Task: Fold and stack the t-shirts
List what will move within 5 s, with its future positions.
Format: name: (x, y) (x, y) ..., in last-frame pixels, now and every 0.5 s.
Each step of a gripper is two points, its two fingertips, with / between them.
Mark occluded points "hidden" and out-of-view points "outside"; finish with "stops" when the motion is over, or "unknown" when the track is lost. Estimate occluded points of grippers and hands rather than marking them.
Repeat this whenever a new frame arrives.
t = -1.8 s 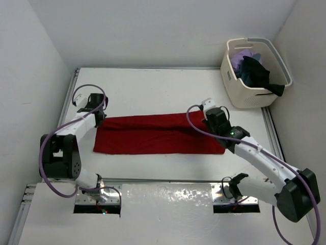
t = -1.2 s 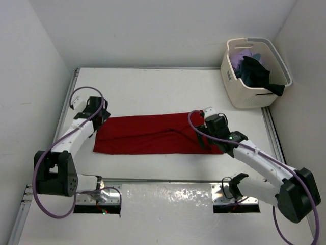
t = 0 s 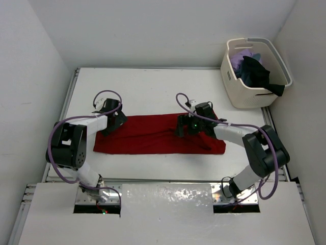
red t-shirt: (160, 134) (160, 134) (159, 130) (158, 118) (157, 115) (157, 120) stops
robot's left gripper: (109, 132)/(123, 122) (108, 132)/(122, 122) (107, 136)/(121, 126) (119, 137)/(134, 129) (142, 150)/(159, 146) (150, 157)/(169, 157) (112, 142)/(126, 131) (116, 161)/(130, 152) (123, 160)/(128, 156) (125, 161)/(133, 156) (127, 164)/(129, 163)
robot's right gripper: (175, 133)/(188, 129) (171, 141)/(184, 133) (189, 130)/(205, 130) (175, 89)/(189, 89) (159, 79)/(171, 80) (160, 83)/(173, 82) (159, 124)/(170, 112) (159, 172)/(161, 152) (158, 178)/(158, 161) (157, 172)/(158, 167) (158, 170)/(158, 169)

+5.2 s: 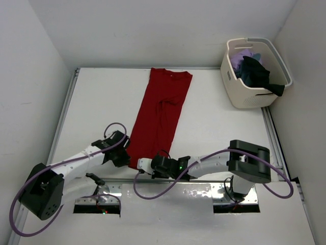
red t-shirt: (157, 120) (160, 112) (162, 104) (163, 101) stops
robot's left gripper: (128, 164)/(129, 163) (131, 145)/(132, 145) (141, 110)/(142, 110) (146, 97)/(147, 97) (149, 92)/(150, 92) (140, 93)/(154, 86) (136, 110)/(150, 103) (136, 115)/(149, 108) (135, 115)/(149, 108) (127, 115)/(142, 108) (136, 119)/(142, 116)
robot's right gripper: (158, 170)/(158, 169) (159, 155)/(160, 155) (163, 124)/(164, 124) (168, 109)/(168, 109) (171, 102)/(172, 102) (169, 99)/(181, 90) (162, 106)/(174, 96) (158, 103)/(169, 91) (170, 85)/(182, 75) (172, 115)/(186, 107) (167, 127)/(180, 126)

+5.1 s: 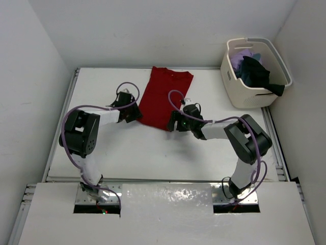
red t-shirt: (164, 99) (164, 99) (164, 103) (164, 110) (165, 104) (166, 101) (166, 97) stops
robot's left gripper: (136, 119)/(142, 116) (140, 118)/(141, 118) (139, 122)/(140, 122) (143, 128)/(143, 128) (148, 100)/(148, 100) (150, 84)/(151, 84) (152, 78)/(153, 78) (147, 82)/(160, 76) (152, 81)/(165, 76) (154, 92)/(166, 86) (147, 89)/(161, 85)
robot's right gripper: (167, 126)/(179, 126) (166, 128)/(172, 128) (170, 132)/(170, 132) (176, 136)/(176, 136) (182, 108)/(183, 108) (186, 90)/(187, 90) (186, 82)/(186, 82) (180, 79)/(192, 82) (177, 78)/(190, 81) (172, 90)/(183, 94) (177, 90)/(190, 91)

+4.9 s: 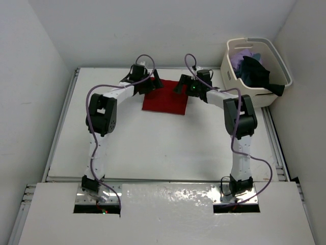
red t-shirt: (166, 96) (166, 96) (162, 96) (147, 95) (125, 92) (105, 89) stops
robot's left gripper: (150, 91)/(163, 86) (144, 91)/(158, 89) (150, 93)/(151, 92) (125, 91)/(126, 91) (95, 86)/(96, 86) (91, 83)/(92, 83) (82, 82)/(95, 82) (83, 78)/(100, 75) (129, 84)/(147, 81) (130, 89)/(148, 86) (131, 88)/(148, 85)
robot's right gripper: (174, 90)/(187, 92) (181, 95)/(195, 95) (183, 98)/(198, 98) (185, 100)/(200, 100) (183, 99)/(198, 99) (183, 99)/(197, 99) (183, 98)/(197, 99) (186, 96)/(201, 96) (206, 88)/(224, 88) (236, 64)/(255, 65) (251, 71)/(269, 73)

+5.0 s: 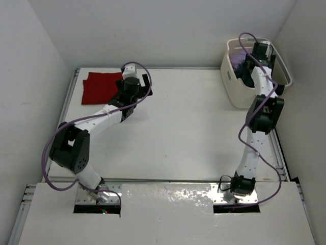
black t-shirt: (260, 76) (261, 73) (260, 50) (219, 37) (172, 69) (169, 84) (168, 97) (169, 106) (171, 102) (170, 96) (165, 99)
robot's left gripper: (131, 88)/(149, 85) (133, 90)/(151, 87) (134, 89)/(152, 86) (127, 91)/(143, 86) (117, 97)/(133, 90) (109, 120)/(124, 110) (129, 134)/(144, 129) (140, 132)/(141, 132) (141, 118)/(141, 117) (121, 67)/(122, 67) (51, 48)/(52, 48)
robot's right gripper: (252, 72)/(268, 73) (260, 65)/(261, 65) (265, 24)/(266, 24) outside (210, 16)/(212, 15) (211, 103)/(229, 105) (209, 111)/(226, 113) (206, 118)/(220, 122) (214, 115)/(214, 115) (239, 79)/(240, 79) (284, 63)/(285, 63)

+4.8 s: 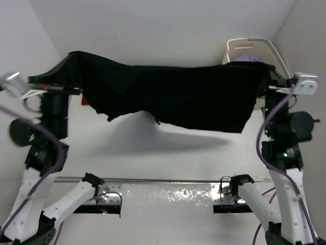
black t-shirt: (166, 93) (162, 113) (166, 134) (170, 143) (170, 142) (170, 132) (172, 123) stops
robot's left gripper: (78, 50)/(79, 50) (41, 43)/(42, 43) (109, 68)/(123, 63) (125, 87)/(140, 84) (135, 103)/(150, 100) (139, 88)/(153, 86) (140, 77)/(153, 74) (135, 69)/(150, 67) (131, 120)/(147, 115) (142, 161)/(160, 160) (139, 182)/(155, 183)
robot's right gripper: (269, 66)/(270, 66) (286, 64)/(287, 64) (226, 88)/(232, 89) (210, 99)/(227, 102) (203, 113)/(219, 115) (203, 104)/(219, 107) (203, 94)/(218, 97) (201, 91)/(217, 92) (208, 101)/(224, 104) (213, 101)/(229, 106) (217, 102)/(234, 108)

